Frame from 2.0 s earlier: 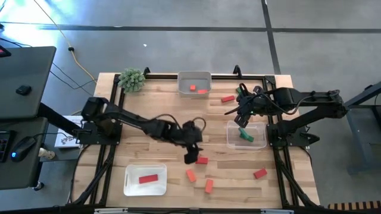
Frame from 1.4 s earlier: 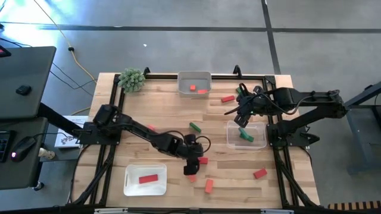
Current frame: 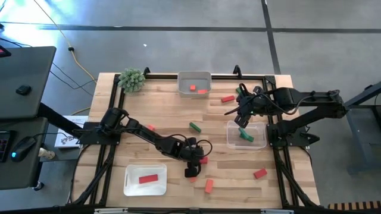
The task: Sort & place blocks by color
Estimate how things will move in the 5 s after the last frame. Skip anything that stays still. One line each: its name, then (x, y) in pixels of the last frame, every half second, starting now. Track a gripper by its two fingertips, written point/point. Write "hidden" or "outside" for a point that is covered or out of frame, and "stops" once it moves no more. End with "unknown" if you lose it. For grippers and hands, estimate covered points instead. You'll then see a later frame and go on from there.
short red block: (202, 160) (197, 151) (176, 153) (154, 167) (143, 178) (144, 177) (146, 175) (146, 173) hidden hidden hidden
robot's left gripper: (200, 158)/(200, 162) (196, 147)/(197, 151) (172, 149)/(173, 154) (152, 166)/(153, 170) (139, 171)/(139, 175) (141, 172)/(141, 177) (142, 170)/(142, 177) (143, 171)/(143, 179) (147, 176)/(146, 184) stops
robot's right gripper: (236, 110)/(240, 103) (236, 111)/(240, 104) (234, 112)/(238, 105) (230, 116)/(234, 109) (228, 123)/(230, 116) (224, 135)/(225, 128) (219, 152)/(218, 143) (214, 172)/(210, 162) (211, 182)/(205, 174) (214, 184)/(206, 179) (213, 186)/(206, 181)

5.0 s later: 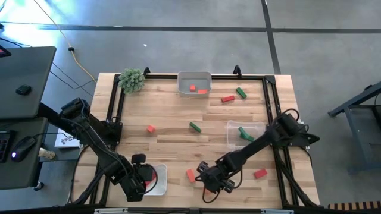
orange rectangular block: (208, 187) (208, 187) (204, 183) (195, 174) (186, 157) (181, 134) (179, 122) (177, 110) (175, 99) (174, 94) (174, 89)
robot's left gripper: (147, 176)/(146, 185) (147, 176)/(146, 184) (148, 176)/(147, 184) (157, 157)/(157, 165) (162, 136)/(164, 143) (165, 120)/(168, 126) (165, 109)/(170, 113) (169, 103)/(174, 106) (168, 99)/(173, 102) (171, 96)/(173, 98) (171, 89)/(173, 91)
robot's right gripper: (213, 186)/(206, 181) (212, 185)/(207, 181) (209, 183)/(206, 180) (200, 172)/(198, 168) (192, 152)/(191, 148) (188, 130)/(186, 125) (183, 116)/(181, 112) (179, 108)/(178, 103) (178, 100)/(177, 95) (177, 96)/(176, 92) (181, 89)/(180, 81)

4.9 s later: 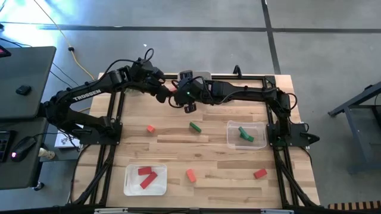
orange rectangular block: (174, 90) (176, 81) (180, 74) hidden hidden hidden (189, 84) (190, 86) hidden hidden (189, 89)
robot's left gripper: (171, 91)/(173, 93) (175, 82)/(177, 84) (179, 75)/(182, 77) (182, 79)/(185, 81) (183, 82)/(186, 84) (184, 83)/(187, 86) (184, 83)/(186, 86) (184, 82)/(187, 87) (186, 66)/(190, 72) (175, 55)/(179, 62) (157, 67)/(162, 74)
robot's right gripper: (179, 93)/(178, 85) (187, 75)/(187, 67) (192, 67)/(195, 59) (192, 69)/(197, 62) (186, 81)/(193, 75) (184, 92)/(190, 86) (191, 98)/(198, 92) (193, 101)/(200, 96) (195, 110)/(201, 105) (194, 111)/(200, 106) (193, 122)/(197, 116)

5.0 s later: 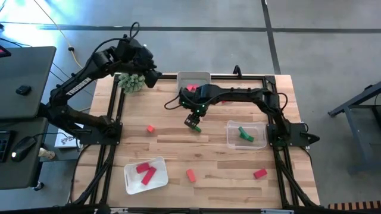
robot's left gripper: (157, 67)/(162, 74) (150, 76)/(156, 83) (148, 83)/(154, 89) (148, 83)/(154, 89) (149, 83)/(154, 89) (152, 80)/(156, 87) (152, 79)/(157, 86) (153, 79)/(157, 86) (153, 78)/(159, 84) (153, 79)/(159, 84) (156, 85)/(162, 89)
robot's right gripper: (193, 122)/(197, 116) (194, 129)/(198, 123) (195, 131)/(199, 126) (200, 129)/(201, 128) (201, 124)/(202, 123) (202, 105)/(203, 104) (212, 97)/(213, 96) (227, 96)/(228, 95) (241, 107)/(242, 107) (240, 128)/(241, 127) (242, 136)/(243, 135)

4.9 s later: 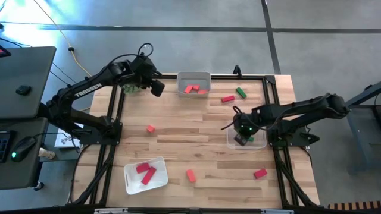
orange cube: (151, 128) (151, 128) (151, 128) (151, 128) hidden hidden hidden hidden hidden hidden (178, 82)
robot's left gripper: (155, 83)/(161, 87) (161, 94)/(167, 99) (156, 108)/(162, 113) (154, 115)/(160, 120) (144, 124)/(151, 129) (145, 126)/(152, 130) (145, 126)/(152, 130) (145, 127)/(151, 130) (155, 127)/(157, 129) (171, 107)/(173, 109) (176, 80)/(178, 83)
robot's right gripper: (241, 135)/(242, 134) (246, 139)/(247, 138) (246, 140)/(248, 137) (242, 138)/(245, 134) (243, 138)/(246, 133) (243, 138)/(246, 133) (243, 138)/(246, 133) (242, 137)/(245, 132) (241, 137)/(244, 132) (232, 136)/(236, 133) (220, 130)/(224, 127)

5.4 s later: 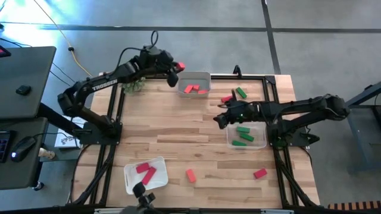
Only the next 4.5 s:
orange cube: (181, 66) (192, 72) (195, 82) (195, 87) (195, 89) hidden hidden hidden (193, 91) (193, 91)
robot's left gripper: (180, 65)/(182, 68) (192, 71)/(193, 74) (193, 82)/(195, 85) (194, 83)/(196, 87) (194, 82)/(196, 88) (197, 81)/(199, 86) (200, 91)/(202, 97) (197, 111)/(199, 118) (198, 124)/(200, 130) (198, 127)/(201, 134)
robot's right gripper: (213, 118)/(217, 116) (212, 110)/(216, 109) (212, 109)/(216, 108) (212, 109)/(216, 108) (212, 117)/(216, 116) (217, 139)/(219, 136) (234, 159)/(235, 155) (251, 173)/(249, 167) (261, 178)/(258, 170) (265, 178)/(262, 170)

